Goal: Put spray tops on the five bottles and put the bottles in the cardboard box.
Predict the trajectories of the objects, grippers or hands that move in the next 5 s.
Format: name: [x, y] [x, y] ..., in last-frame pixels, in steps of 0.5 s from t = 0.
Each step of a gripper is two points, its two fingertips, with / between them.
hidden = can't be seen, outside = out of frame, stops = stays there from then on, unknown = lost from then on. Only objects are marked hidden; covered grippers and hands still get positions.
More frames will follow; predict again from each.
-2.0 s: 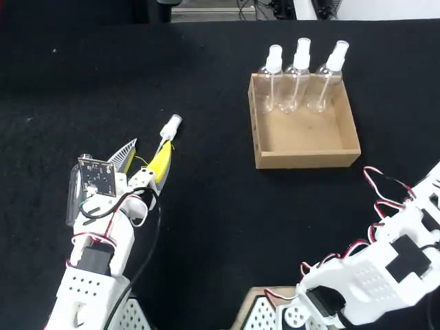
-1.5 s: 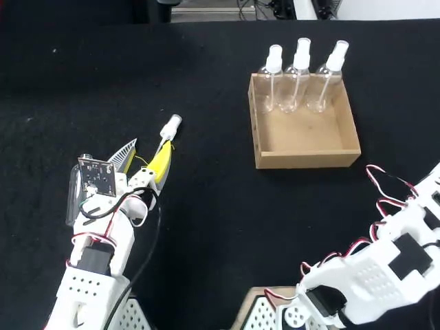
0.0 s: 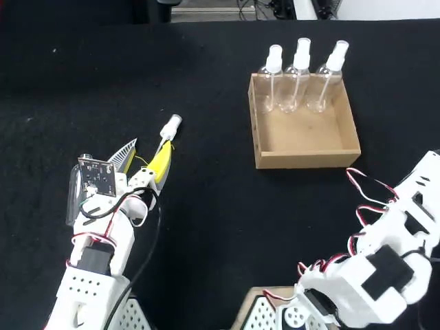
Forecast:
clear bottle with white spray top: hidden hidden hidden hidden hidden [419, 133] [314, 100] [284, 100] [284, 102] [280, 105] [280, 105]
right gripper: outside outside outside outside outside [402, 124]/[432, 133] [300, 93]/[330, 96] [269, 92]/[299, 92] [268, 94]/[298, 95] [266, 97]/[294, 98] [266, 97]/[294, 98]

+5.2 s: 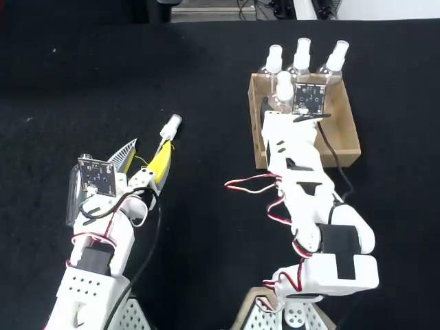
clear bottle with white spray top: [280, 105] [272, 109] stops
clear plastic bottle: [79, 191] [79, 191] [79, 191] [79, 191] [79, 191] [79, 191] [79, 191] hidden hidden [85, 195] [110, 196]
left gripper: [136, 139]/[170, 140] [136, 133]/[170, 135] [144, 133]/[177, 135] [144, 142]/[177, 144] [144, 142]/[177, 144] [144, 142]/[177, 144] [119, 142]/[151, 140] [77, 141]/[111, 135] [73, 159]/[107, 155] [77, 181]/[109, 179] [103, 183]/[134, 184]
right gripper: [266, 97]/[294, 98] [257, 102]/[286, 101] [257, 102]/[287, 101] [259, 103]/[298, 102] [268, 109]/[310, 110] [264, 125]/[307, 123] [220, 149]/[262, 136] [201, 168]/[238, 148] [198, 170]/[236, 149] [198, 170]/[235, 148] [204, 164]/[243, 146]

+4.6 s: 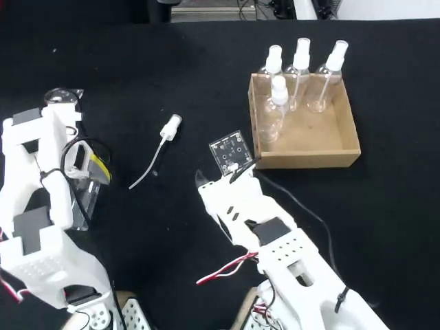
clear plastic bottle: [85, 195] [114, 196] [143, 198] [159, 198] [166, 198] [171, 197] [171, 197] [171, 199] [188, 198] [199, 194] [198, 194]
left gripper: [77, 184]/[109, 182] [106, 183]/[138, 184] [136, 181]/[167, 187] [138, 177]/[168, 180] [122, 170]/[152, 166] [108, 165]/[136, 154] [105, 164]/[130, 149] stops
right gripper: [198, 170]/[235, 148] [205, 163]/[244, 146] [212, 157]/[252, 144] [206, 161]/[246, 147] [191, 173]/[229, 154] [174, 185]/[210, 163] [162, 195]/[197, 178] [156, 203]/[189, 189] [174, 201]/[199, 185] [186, 198]/[208, 181] [184, 198]/[207, 181]

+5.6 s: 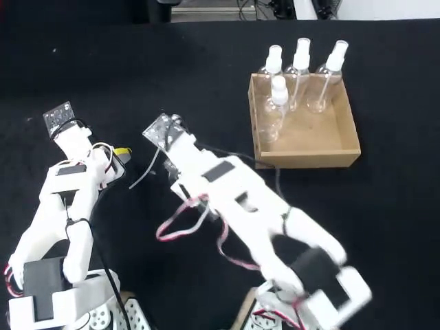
clear plastic bottle: [193, 190] [190, 184] [192, 186] [200, 177] [210, 175] stops
white spray top with tube: [160, 146] [160, 146] [160, 146] [160, 146] [160, 146] [160, 146] [152, 141] hidden hidden hidden hidden
left gripper: [105, 165]/[131, 151] [105, 165]/[131, 151] [105, 165]/[131, 151] [104, 163]/[131, 150] [138, 135]/[168, 132] [154, 126]/[184, 126] [165, 126]/[175, 127] [140, 135]/[151, 135] [78, 167]/[87, 165] [67, 190]/[76, 187] [56, 213]/[64, 210]
right gripper: [178, 191]/[201, 174] [173, 180]/[197, 164] [175, 181]/[199, 165] [183, 171]/[208, 157] [193, 165]/[219, 153] stops

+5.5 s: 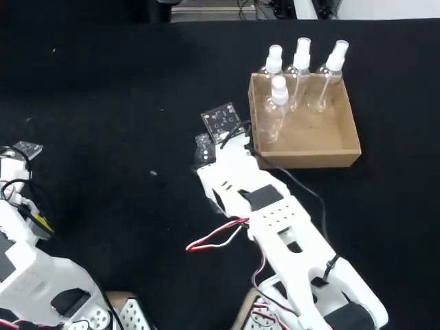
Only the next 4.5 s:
white spray top with tube: hidden hidden hidden [95, 156] [164, 96] [191, 82] [206, 82] [211, 77] [206, 73] [211, 76]
left gripper: [45, 236]/[53, 232] [27, 223]/[35, 218] [26, 193]/[36, 189] [92, 116]/[110, 114] [155, 55]/[178, 56] [183, 39]/[206, 41] [202, 42]/[226, 46] [208, 36]/[232, 41] [201, 32]/[225, 37] [207, 35]/[230, 40]
right gripper: [196, 163]/[222, 152] [196, 163]/[222, 152] [196, 164]/[223, 152] [196, 165]/[228, 149] [195, 161]/[226, 146] stops

